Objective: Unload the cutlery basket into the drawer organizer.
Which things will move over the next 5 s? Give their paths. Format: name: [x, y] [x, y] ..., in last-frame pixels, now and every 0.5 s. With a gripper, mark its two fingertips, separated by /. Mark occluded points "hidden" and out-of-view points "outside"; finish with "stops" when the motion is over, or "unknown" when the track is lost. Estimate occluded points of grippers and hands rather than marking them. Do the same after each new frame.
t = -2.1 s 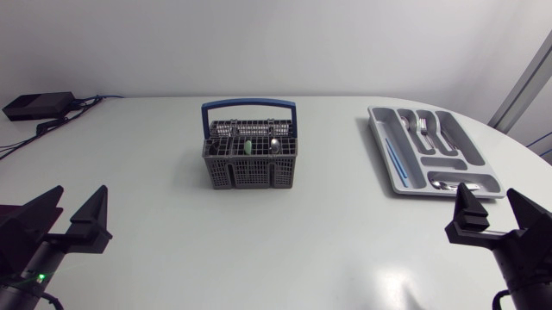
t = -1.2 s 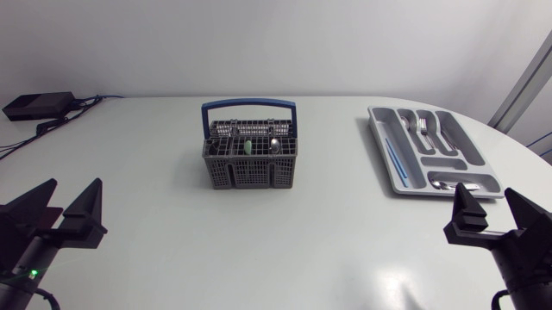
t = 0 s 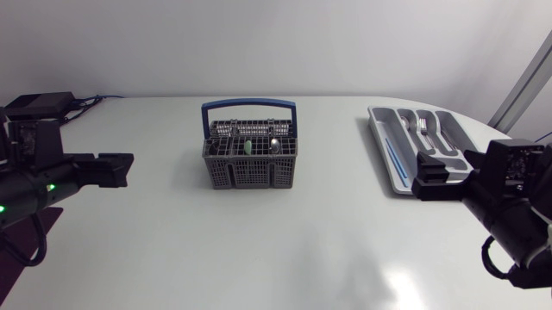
robot's left gripper: [98, 163]/[139, 164] [126, 160]/[165, 171] [154, 154]/[187, 172] [176, 148]/[203, 172] [190, 130]/[215, 156] [196, 129]/[218, 150] [197, 134]/[216, 151] [200, 137]/[217, 153] [203, 137]/[217, 150] [205, 138]/[217, 148] [207, 142]/[216, 150]
robot's right gripper: [415, 155]/[465, 154] [391, 164]/[438, 157] [358, 179]/[399, 165] [331, 187]/[366, 172] [323, 185]/[356, 169] [320, 183]/[352, 167] [318, 183]/[349, 166] [316, 185]/[348, 167] stops

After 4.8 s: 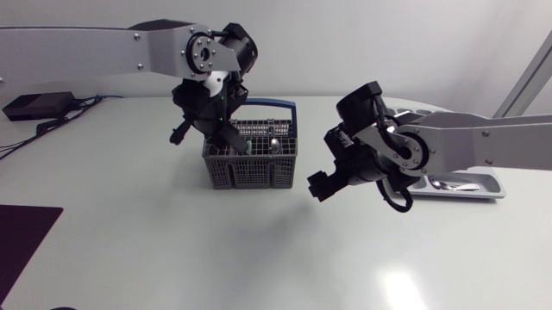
robot's left gripper: [207, 138]/[217, 147] [207, 142]/[216, 150] [207, 144]/[214, 150] [208, 148]/[214, 154] stops
robot's right gripper: [316, 188]/[347, 171] [316, 188]/[347, 171] [316, 188]/[347, 171] [315, 188]/[347, 171] [315, 187]/[346, 170] [315, 189]/[346, 172] [315, 189]/[346, 172] [302, 192]/[332, 173] [281, 195]/[311, 175] [272, 203]/[301, 182] [272, 206]/[301, 184]

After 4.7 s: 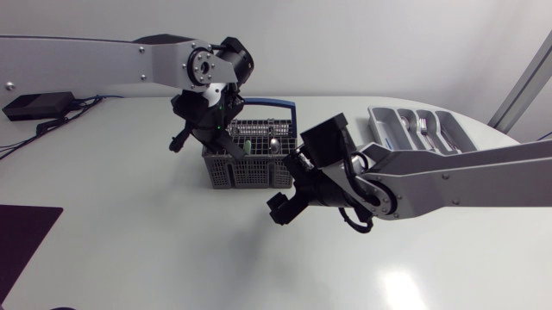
metal spoon: [216, 161] [215, 159] [214, 155] [211, 148] [209, 138] [208, 129] [213, 127] [251, 150] [275, 169] [295, 180] [303, 187]
robot's left gripper: [209, 150]/[209, 150] [207, 147]/[207, 148] [206, 142]/[206, 142] [204, 135]/[204, 135] [201, 126]/[202, 126] [199, 115]/[200, 116] [204, 114]/[204, 114] [238, 136]/[238, 136] [263, 159]/[264, 159] [279, 165]/[280, 165] [287, 174]/[288, 174]
robot's right gripper: [271, 204]/[300, 182] [272, 207]/[301, 185] [272, 207]/[300, 185] [271, 207]/[300, 185] [271, 207]/[300, 185] [271, 208]/[300, 186] [275, 207]/[303, 182] [282, 189]/[314, 161] [289, 195]/[320, 161] [296, 197]/[327, 163] [290, 199]/[313, 172]

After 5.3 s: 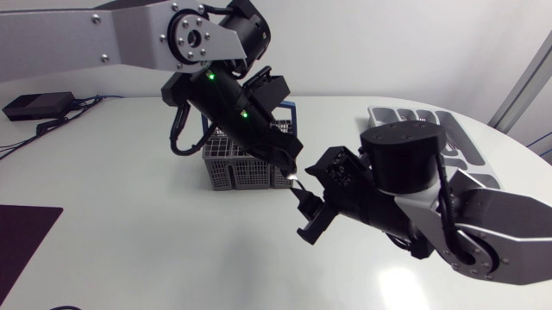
metal spoon: [304, 189] [304, 189] [302, 190] [300, 190] [298, 191] [296, 194] [300, 198] [327, 192] [370, 188] [419, 173] [457, 160]
robot's left gripper: [288, 175]/[289, 175] [289, 175]/[289, 176] [290, 175]/[290, 175] [286, 169]/[292, 172] [282, 160]/[296, 165] [274, 143]/[292, 148] [252, 123]/[272, 126] [238, 126]/[258, 129] [228, 126]/[247, 131] [213, 133]/[234, 140] [210, 138]/[231, 146]
robot's right gripper: [290, 191]/[307, 172] [290, 183]/[299, 174] [292, 181]/[295, 177] [290, 184]/[292, 181] [289, 188]/[290, 186] [286, 191]/[288, 188] [291, 198]/[292, 197] [318, 190]/[319, 190] [361, 192]/[361, 191] [416, 163]/[416, 163] [449, 158]/[449, 157]

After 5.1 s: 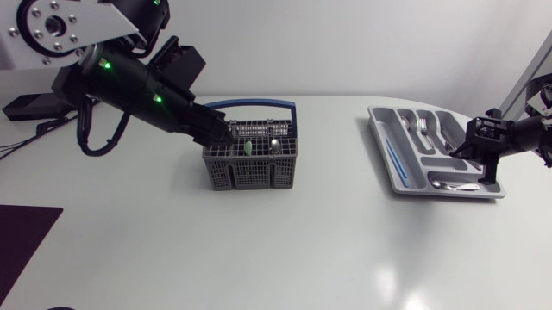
metal spoon: [463, 158] [469, 165] [465, 177] [461, 185] stops
robot's left gripper: [212, 141]/[233, 150] [212, 144]/[232, 154] [211, 145]/[231, 155] [212, 144]/[233, 154] [212, 144]/[233, 154] [216, 147]/[236, 157] [215, 141]/[235, 152] [213, 146]/[230, 158] [213, 153]/[227, 167] stops
robot's right gripper: [452, 159]/[452, 159] [459, 171]/[459, 170] [456, 183]/[456, 182] [461, 189]/[460, 165] [453, 179]/[457, 149] [395, 173]/[405, 141] [350, 177]/[363, 145] [318, 176]/[335, 147] [290, 165]/[313, 142] [267, 156]/[295, 141] [252, 154]/[280, 146]

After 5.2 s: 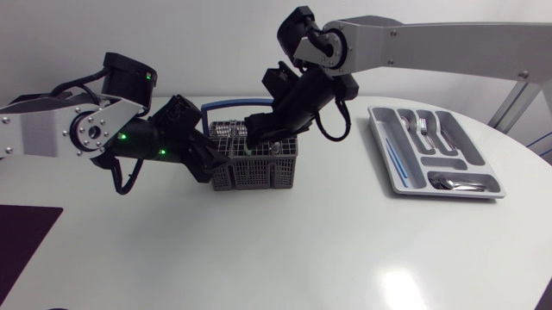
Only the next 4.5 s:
robot's right gripper: [246, 150]/[272, 143] [244, 143]/[260, 140] [244, 136]/[256, 133] [247, 149]/[257, 147] [245, 147]/[255, 145] [246, 150]/[256, 147] [243, 150]/[254, 148] stops

